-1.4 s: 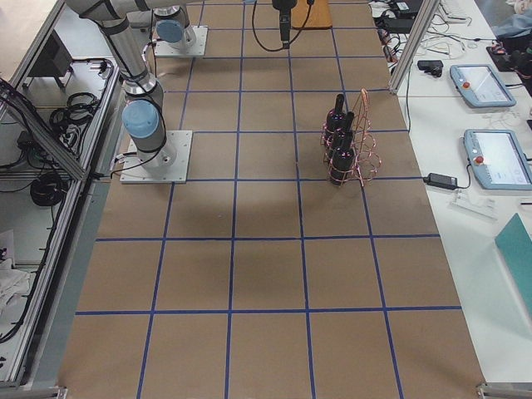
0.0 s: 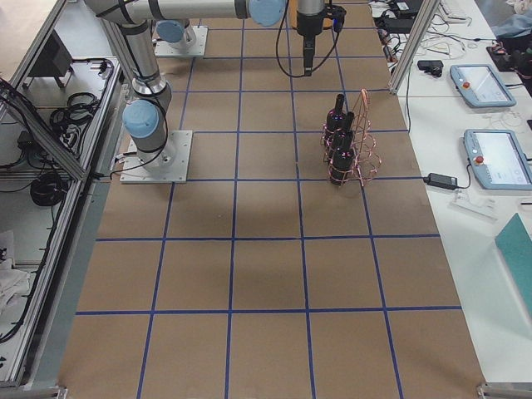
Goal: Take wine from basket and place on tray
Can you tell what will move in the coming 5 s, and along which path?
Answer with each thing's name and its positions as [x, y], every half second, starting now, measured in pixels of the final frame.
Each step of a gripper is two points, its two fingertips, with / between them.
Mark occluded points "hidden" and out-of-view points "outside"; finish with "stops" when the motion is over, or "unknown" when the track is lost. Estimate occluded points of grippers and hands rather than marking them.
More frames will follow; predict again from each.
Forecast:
dark wine bottle: [343, 142] [343, 142] [343, 142] [343, 142] [344, 137] [345, 131] [338, 122] [317, 106] [294, 91] [283, 76] [281, 64]
right gripper: [308, 76]/[308, 72] [321, 92]/[320, 86] [334, 107]/[333, 101] [347, 122]/[346, 115] [350, 118]/[349, 112] [351, 112]/[351, 108] [345, 101]/[344, 97] [324, 82]/[324, 78] [300, 66]/[300, 63] [286, 53]/[286, 49] [283, 42]/[283, 39]

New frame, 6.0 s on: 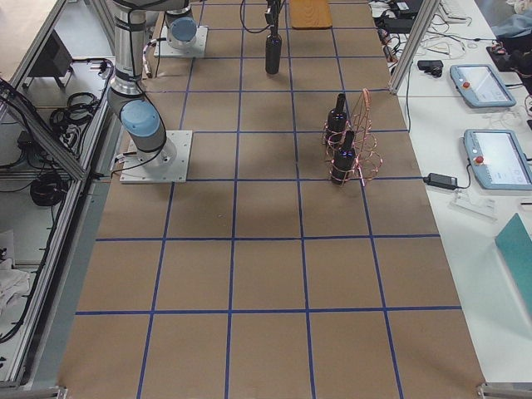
dark wine bottle: [274, 51] [273, 52] [272, 53] [272, 53] [272, 53] [272, 53] [272, 53] [272, 53] [273, 52] [273, 52] [284, 38]
right gripper: [274, 29]/[274, 26] [279, 30]/[279, 26] [284, 30]/[284, 26] [286, 35]/[286, 31] [285, 45]/[285, 41] [285, 52]/[285, 48] stops
left gripper: outside outside outside outside outside outside outside [273, 31]/[273, 27] [273, 30]/[273, 26] [273, 29]/[273, 26] [284, 17]/[284, 14]

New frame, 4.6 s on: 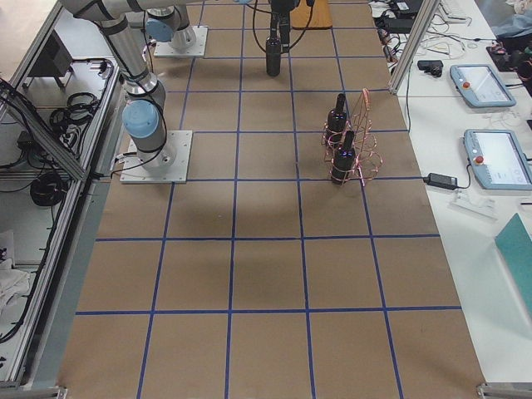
dark wine bottle: [274, 52] [288, 33] [300, 17] [310, 2] stops
left gripper: [274, 29]/[274, 26] [288, 12]/[288, 9] outside outside outside outside outside outside outside outside outside

